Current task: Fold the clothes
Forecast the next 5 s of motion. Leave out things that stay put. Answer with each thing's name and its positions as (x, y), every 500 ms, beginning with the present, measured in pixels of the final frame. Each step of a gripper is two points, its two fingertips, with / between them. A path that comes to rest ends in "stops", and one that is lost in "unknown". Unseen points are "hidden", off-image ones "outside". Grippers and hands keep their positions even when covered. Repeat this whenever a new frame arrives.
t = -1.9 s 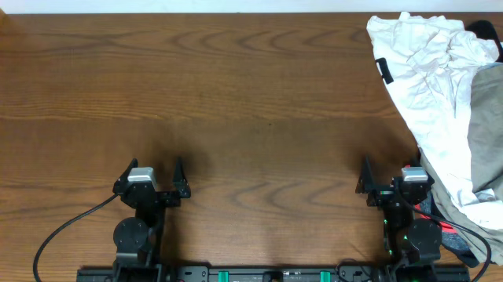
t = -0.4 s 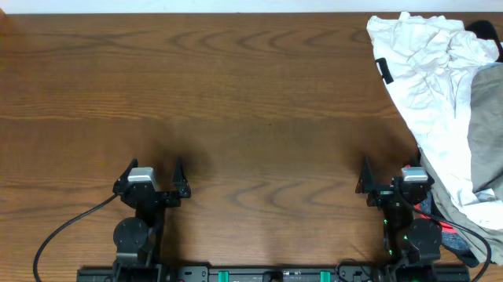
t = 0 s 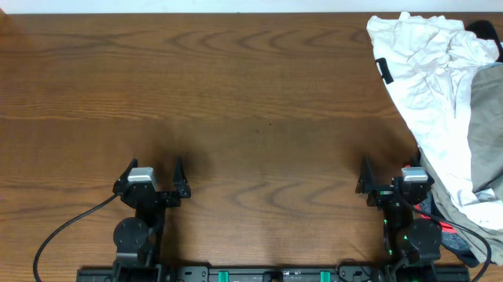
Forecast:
white t-shirt: (437, 100) (437, 100) (437, 100) (437, 100) (437, 100) (437, 100) (437, 100) (437, 100) (437, 100) (436, 98) (378, 107)
robot's left gripper: (135, 162)/(177, 160) (135, 162)/(177, 160) (135, 161)/(177, 159) (142, 166)/(183, 166) (134, 168)/(179, 167) (142, 165)/(186, 166) (142, 165)/(186, 166) (142, 164)/(186, 165) (141, 161)/(186, 162) stops
robot's right gripper: (366, 157)/(409, 156) (366, 157)/(409, 156) (362, 159)/(405, 156) (359, 163)/(399, 163) (378, 161)/(423, 167) (412, 174)/(455, 200) (446, 181)/(480, 219) (455, 187)/(482, 225) (462, 197)/(479, 224) (457, 199)/(457, 199) (339, 100)/(339, 100)

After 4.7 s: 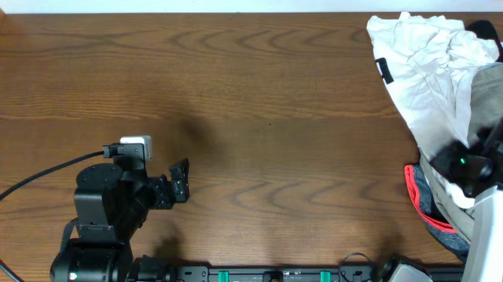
white t-shirt: (435, 97) (340, 114) (270, 127) (276, 130) (285, 134) (294, 139) (299, 143) (302, 147) (305, 150) (305, 150) (320, 148)
robot's left gripper: (141, 160)/(186, 161) (141, 158)/(185, 159) (141, 158)/(185, 159) (148, 158)/(191, 158) (156, 158)/(197, 158) (163, 156)/(202, 158) (188, 148)/(225, 157) (192, 150)/(229, 158) (191, 151)/(228, 159) (191, 152)/(228, 160) (195, 153)/(231, 162)
robot's right gripper: (437, 156)/(437, 156) (267, 126)/(271, 120) (298, 125)/(332, 114) (346, 122)/(379, 122) (339, 129)/(368, 130) (358, 141)/(358, 141) (388, 175)/(389, 175) (362, 117)/(386, 121) (311, 108)/(339, 109) (323, 113)/(323, 113) (349, 86)/(349, 86)

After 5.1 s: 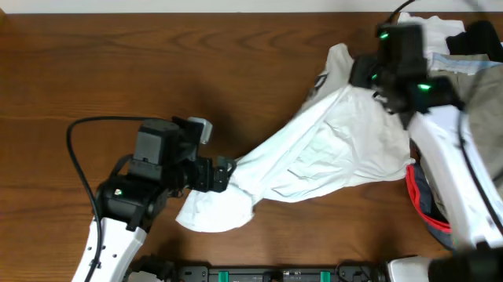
white t-shirt: (324, 147) (323, 148) (322, 149) (322, 147) (321, 144) (320, 142) (320, 138) stops
robot's left gripper: (200, 154)/(236, 165) (243, 166)/(277, 192) (271, 178)/(301, 204) (273, 171)/(305, 193) (282, 170)/(316, 192) (278, 168)/(313, 186) (288, 188)/(319, 211) (300, 204)/(333, 227) (289, 204)/(319, 220) (287, 188)/(316, 201) (292, 194)/(317, 207)
robot's right gripper: (363, 63)/(363, 63) (378, 52)/(378, 52) (380, 58)/(380, 58) (374, 59)/(374, 59) (363, 38)/(363, 38) (347, 32)/(347, 32) (391, 21)/(391, 21) (394, 28)/(394, 28) (393, 33)/(393, 33) stops

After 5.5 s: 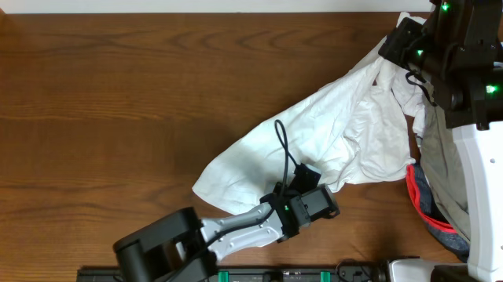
white t-shirt: (322, 137) (322, 137) (322, 137) (324, 137) (332, 139) (332, 141) stops
robot's left gripper: (293, 191)/(313, 201) (291, 185)/(304, 192) (297, 180)/(298, 181) (285, 178)/(286, 178) (221, 168)/(227, 170) (230, 172)/(239, 176) (280, 207)/(297, 218) (280, 208)/(298, 217) (276, 205)/(294, 214) (280, 200)/(298, 210) (275, 199)/(294, 210)
robot's right gripper: (392, 34)/(392, 34) (392, 34)/(392, 34) (392, 35)/(392, 35) (392, 39)/(392, 39) (402, 51)/(402, 51) (415, 57)/(415, 57) stops

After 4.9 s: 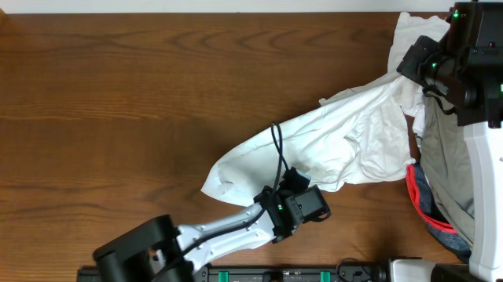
white t-shirt: (329, 142) (329, 142) (329, 142) (329, 141) (331, 145) (328, 155) (308, 135) (283, 72) (293, 66) (313, 84) (316, 88)
robot's left gripper: (276, 198)/(296, 209) (277, 200)/(292, 208) (279, 198)/(287, 203) (271, 199)/(272, 200) (239, 148)/(240, 149) (176, 151)/(177, 151) (184, 87)/(185, 87) outside (131, 41)/(132, 41) (141, 97)/(142, 97) (178, 95)/(199, 98)
robot's right gripper: (415, 59)/(415, 59) (415, 60)/(415, 60) (414, 61)/(414, 61) (414, 62)/(414, 62) (432, 64)/(432, 64) (473, 103)/(473, 103) (425, 44)/(425, 44) outside (425, 15)/(425, 15) (421, 88)/(421, 88) (423, 88)/(423, 88)

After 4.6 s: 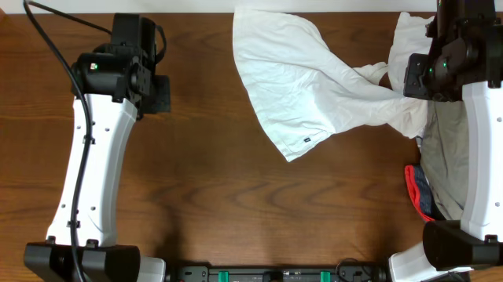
robot's left gripper: (146, 97)/(147, 97) (187, 94)/(219, 101) (241, 131)/(271, 131) (278, 159)/(306, 152) (289, 157)/(306, 149) (301, 147)/(301, 147) (250, 133)/(251, 132) (190, 123)/(191, 123) (234, 154)/(260, 144) (263, 168)/(285, 153) (265, 161)/(283, 145)
robot's right gripper: (423, 88)/(423, 88) (423, 87)/(423, 87) (423, 87)/(423, 87) (423, 87)/(423, 87) (423, 87)/(423, 87) (423, 88)/(423, 88) (422, 92)/(422, 92) (415, 95)/(415, 95) stops

